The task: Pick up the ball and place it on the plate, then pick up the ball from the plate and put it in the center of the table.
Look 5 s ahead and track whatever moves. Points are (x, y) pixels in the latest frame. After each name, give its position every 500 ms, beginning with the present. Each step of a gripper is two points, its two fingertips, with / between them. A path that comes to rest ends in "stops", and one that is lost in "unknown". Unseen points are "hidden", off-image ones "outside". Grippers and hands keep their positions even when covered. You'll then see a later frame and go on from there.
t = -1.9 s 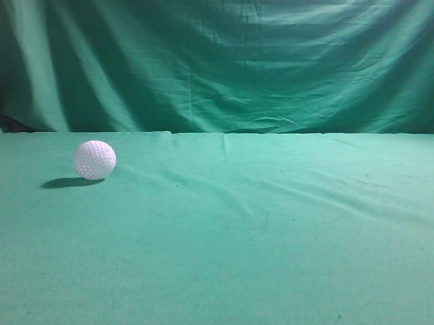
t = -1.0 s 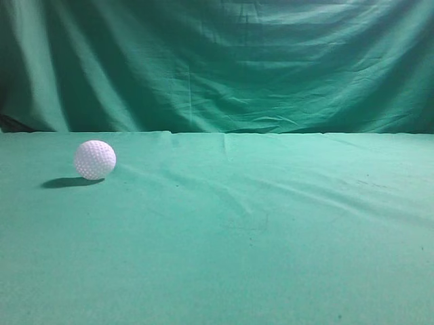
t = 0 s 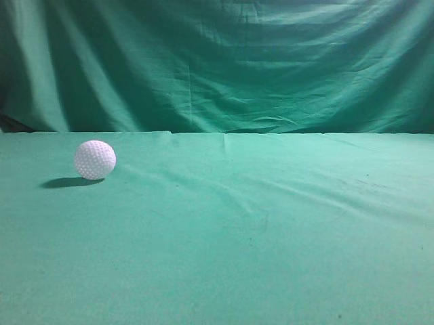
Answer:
white dimpled ball: (95, 160) (95, 160) (95, 160) (95, 160) (95, 160) (95, 158) (84, 133) (45, 66) hidden hidden hidden
left black gripper: outside outside outside (3, 77)/(46, 77) (69, 134)/(119, 137) (86, 159)/(130, 165) (75, 137)/(108, 146) (37, 69)/(71, 77) outside outside outside

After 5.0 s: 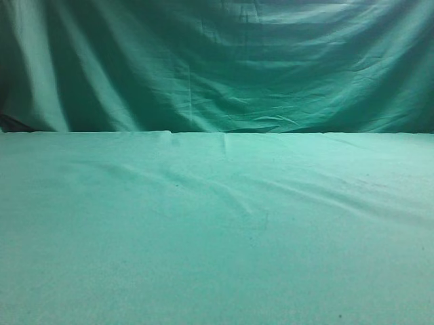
white dimpled ball: hidden hidden hidden (166, 189) (273, 190) (339, 184) (349, 181) (351, 181) (351, 181) (350, 181) (326, 146)
right black gripper: outside outside outside outside outside outside outside (432, 49)/(433, 44) (351, 139)/(413, 130) (334, 183)/(386, 174) (303, 171)/(343, 166)

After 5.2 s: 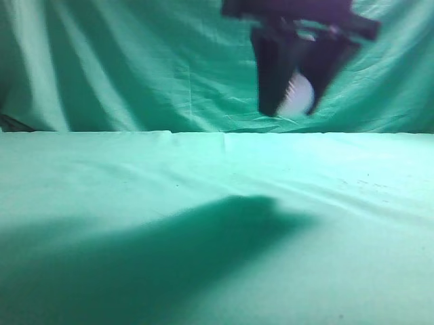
white dimpled ball: (290, 93) (167, 88) (141, 121) (138, 142) (137, 151) stops
right black gripper: (268, 114)/(305, 112) (146, 105)/(181, 104) outside outside outside outside outside outside outside outside outside

